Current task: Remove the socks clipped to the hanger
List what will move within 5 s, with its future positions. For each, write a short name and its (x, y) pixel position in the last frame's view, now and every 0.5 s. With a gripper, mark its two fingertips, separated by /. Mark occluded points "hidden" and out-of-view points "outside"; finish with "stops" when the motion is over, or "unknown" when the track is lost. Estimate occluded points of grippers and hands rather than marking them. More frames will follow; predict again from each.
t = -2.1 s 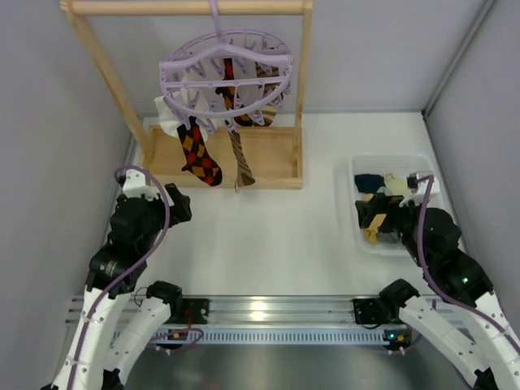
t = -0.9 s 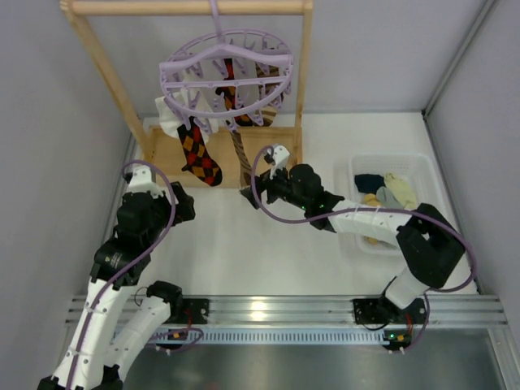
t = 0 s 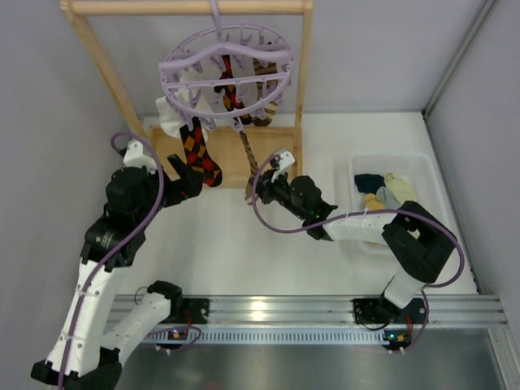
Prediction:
brown striped sock: (250, 167) (252, 169) (255, 173) (255, 176) (254, 177) (264, 187) (309, 202) (376, 187) (386, 191) (392, 186) (393, 185)
red and black argyle sock: (199, 154) (206, 156) (205, 154) hidden (203, 154) (205, 155) (207, 155) (209, 158) (208, 157) (203, 156) (197, 154)
white sock: (176, 122) (175, 128) (176, 127) (175, 127) (175, 125) (176, 123) (179, 129) (171, 131) (184, 131) (175, 129) (182, 127)
white sock: (195, 97) (189, 102) (190, 102) (189, 102) (189, 102) (190, 99) (193, 100) (187, 105) (192, 104) (192, 106) (200, 107)
robot's left gripper: (176, 183)/(203, 173) (229, 146)/(266, 145) (222, 132)/(262, 128) (218, 125)/(253, 119) (227, 124)/(250, 120) (235, 123)/(243, 121) (240, 131)/(267, 129) (213, 165)/(245, 168) (187, 200)/(219, 204) (137, 206)/(168, 196) (131, 209)/(160, 197)
robot's right gripper: (249, 180)/(250, 179) (247, 185)/(248, 184) (250, 184)/(251, 184) (248, 187)/(249, 187) (245, 192)/(246, 191) (252, 201)/(253, 200) (304, 191)/(305, 191) (391, 180)/(391, 180) (388, 181)/(402, 186) (331, 160)/(362, 163) (213, 195)/(243, 185)

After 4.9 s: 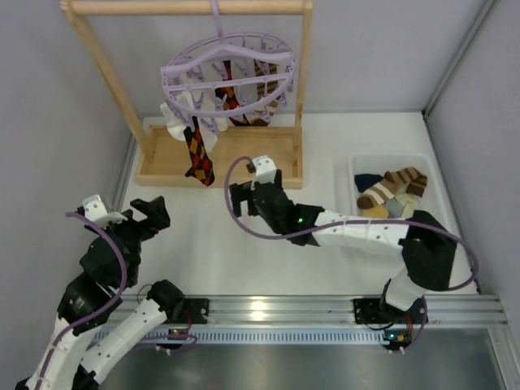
purple round clip hanger: (227, 76) (227, 76) (227, 76) (235, 68) (227, 77) (229, 74) stops
red and black argyle sock: (198, 154) (194, 152) (196, 150) (219, 158) (232, 155) (238, 169) (237, 172) (235, 175) (234, 175) (235, 177) (257, 193)
white sock: (184, 128) (174, 124) (179, 124) (185, 127) (181, 147) hidden (185, 148) hidden hidden hidden hidden
white sock: (201, 107) (194, 104) (197, 106) (204, 99) (170, 117) (163, 126) (164, 124) (174, 122) (173, 117) stops
red and black argyle sock: (231, 97) (231, 97) (232, 97) (236, 94) (202, 97) (199, 99) (192, 102) (199, 99) stops
brown striped sock: (266, 92) (266, 93) (267, 93) (268, 82) (242, 92) (235, 91) (228, 93) (233, 90) (238, 90) (236, 89) (233, 90)
robot's left gripper: (131, 209)/(160, 197) (131, 209)/(161, 197) (134, 209)/(163, 197) (146, 202)/(177, 191) (183, 151)/(215, 141) (204, 141)/(235, 133) (218, 137)/(247, 131) (222, 129)/(246, 125) (220, 127)/(241, 124) (225, 125)/(234, 124) (228, 125)/(236, 124)
robot's right gripper: (232, 197)/(261, 187) (170, 172)/(202, 164) (191, 164)/(208, 162) (227, 178)/(229, 178) (242, 180)/(243, 180) (236, 187)/(237, 187) (235, 189)/(236, 189) (233, 191)/(234, 191) (233, 192)/(234, 191) (235, 194)/(236, 193) (248, 199)/(249, 199)

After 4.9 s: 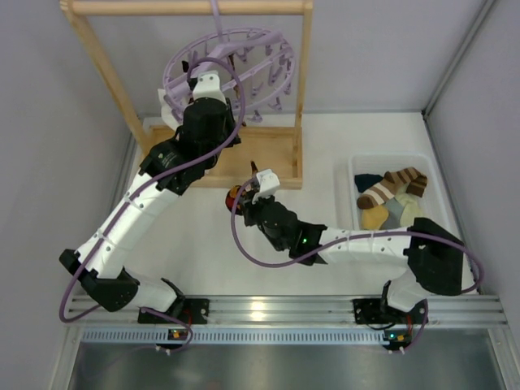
red and black argyle sock: (244, 193) (311, 191) (371, 194) (384, 195) stops
white sock: hidden (204, 148) (201, 149) (201, 149) (192, 147) (186, 145) (185, 143) (188, 143) (205, 146) (230, 153) (252, 155)
white sock: (174, 116) (175, 124) (176, 125) (176, 124) (181, 122) (186, 124) (189, 125) (187, 124) (190, 124) (187, 135) (191, 145)
red and black argyle sock: (199, 97) (194, 102) (195, 102) (197, 100) (199, 98) (203, 97) (207, 95) (210, 95) (213, 96) (201, 102) (184, 116)
brown striped sock: (236, 89) (225, 93) (226, 93) (228, 92) (233, 92) (239, 91) (245, 91) (250, 91) (253, 90) (230, 92) (206, 95)
robot's left gripper: (226, 124)/(234, 123) (231, 131)/(258, 132) (196, 166)/(228, 170) (149, 189)/(185, 186) (175, 198)/(208, 192) (190, 193)/(218, 186) (187, 169)/(212, 162) (196, 150)/(196, 150) (223, 169)/(223, 169) (251, 176)/(251, 176) (268, 173)/(268, 173)
robot's right gripper: (239, 197)/(240, 196) (313, 181)/(314, 181) (399, 170)/(400, 171) (363, 185)/(392, 195) (339, 179)/(361, 180) (318, 201)/(331, 193) (316, 205)/(328, 195) (313, 204)/(326, 192) (317, 202)/(330, 188) (326, 184)/(339, 170) (292, 157)/(315, 146)

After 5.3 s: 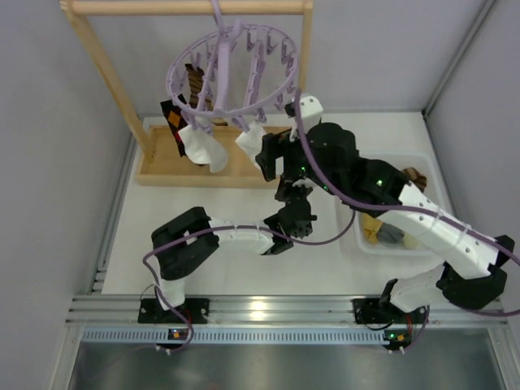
white sock: (264, 154) hidden (292, 150) (292, 149) (291, 148) (300, 173) (306, 218) (298, 226) (340, 230) (391, 220) (401, 225)
white sock: (202, 148) (209, 149) (211, 150) (210, 149) (211, 150) (210, 150) (211, 151) (214, 152) (210, 151) (206, 151) (200, 148)
red and black argyle sock: (178, 128) (184, 130) (185, 136) (185, 138) (185, 138) (183, 135) (184, 138) (185, 139) (184, 136) (183, 134) (181, 129)
robot's left gripper: (283, 171)/(283, 171) (299, 170)/(299, 170) (301, 171)/(301, 171) (300, 172)/(300, 172) (300, 173)/(300, 173) (298, 184)/(298, 184) (293, 209)/(293, 209) (289, 225)/(289, 225) (337, 227)/(337, 227) (411, 201)/(411, 201) (378, 209)/(399, 230)
robot's right gripper: (257, 157)/(287, 145) (244, 136)/(273, 124) (245, 128)/(268, 115) (252, 117)/(269, 109) (255, 117)/(263, 113) (252, 118)/(260, 114) (245, 124)/(260, 117) (258, 162)/(291, 142) (363, 175)/(401, 171) (423, 176)/(464, 181) (426, 174)/(467, 179)

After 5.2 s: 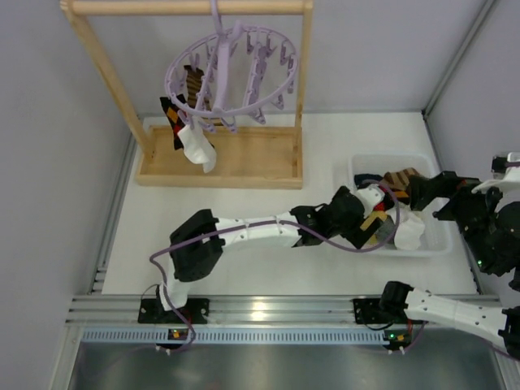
white sock: (197, 147) (194, 144) (189, 141) (188, 138) (185, 136) (181, 135) (184, 137) (219, 150) (255, 154) (279, 155) (287, 157)
red and black argyle sock: (180, 127) (182, 122) (186, 119) (189, 116) (192, 115) (193, 114) (191, 115) (188, 124) (214, 147) (223, 154) (222, 157)
brown striped sock: (198, 97) (202, 95) (205, 93) (209, 91) (212, 90) (213, 90) (212, 91) (206, 100) (190, 133) (186, 150) (190, 151)
robot's left gripper: (345, 212)/(367, 233) (257, 209)/(287, 218) (194, 197)/(222, 188) (191, 180)/(215, 174) (186, 161)/(212, 158) (192, 141)/(199, 140) (196, 144)/(196, 144) (243, 171)/(243, 171) (275, 183)/(275, 183) (291, 176)/(291, 176) (296, 175)/(296, 175)
robot's right gripper: (413, 174)/(454, 177) (354, 177)/(393, 170) (304, 187)/(334, 176) (303, 199)/(330, 183) (294, 209)/(317, 188) (292, 211)/(313, 189) (297, 207)/(320, 187) (312, 193)/(338, 178) (303, 175)/(330, 161) (274, 129)/(304, 116) (257, 129)/(280, 114)

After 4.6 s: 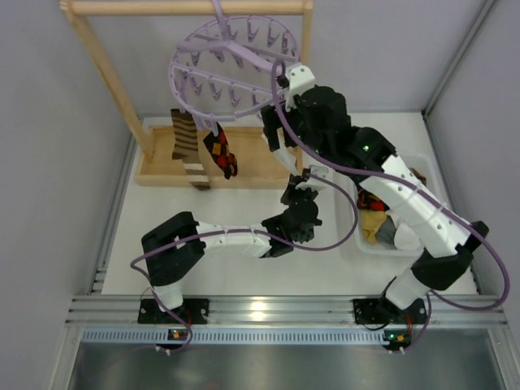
white sock: (282, 154) (288, 158) hidden hidden (305, 183) (311, 217) (305, 231) (363, 220) (390, 217) (401, 219) (402, 219)
robot's left gripper: (293, 175)/(293, 175) (296, 175)/(296, 175) (298, 176)/(298, 176) (299, 177)/(299, 177) (300, 185)/(300, 185) (294, 203)/(294, 203) (296, 218)/(296, 218) (360, 200)/(360, 200) (389, 196)/(405, 215) (356, 194)/(378, 216) (258, 188)/(289, 196)
robot's right gripper: (264, 130)/(293, 116) (255, 128)/(277, 113) (260, 124)/(276, 113) (261, 121)/(268, 117) (259, 121)/(266, 117) (253, 132)/(269, 121) (286, 157)/(319, 139) (394, 182)/(432, 180) (449, 187)/(486, 194) (439, 187)/(476, 193) (392, 184)/(430, 185)

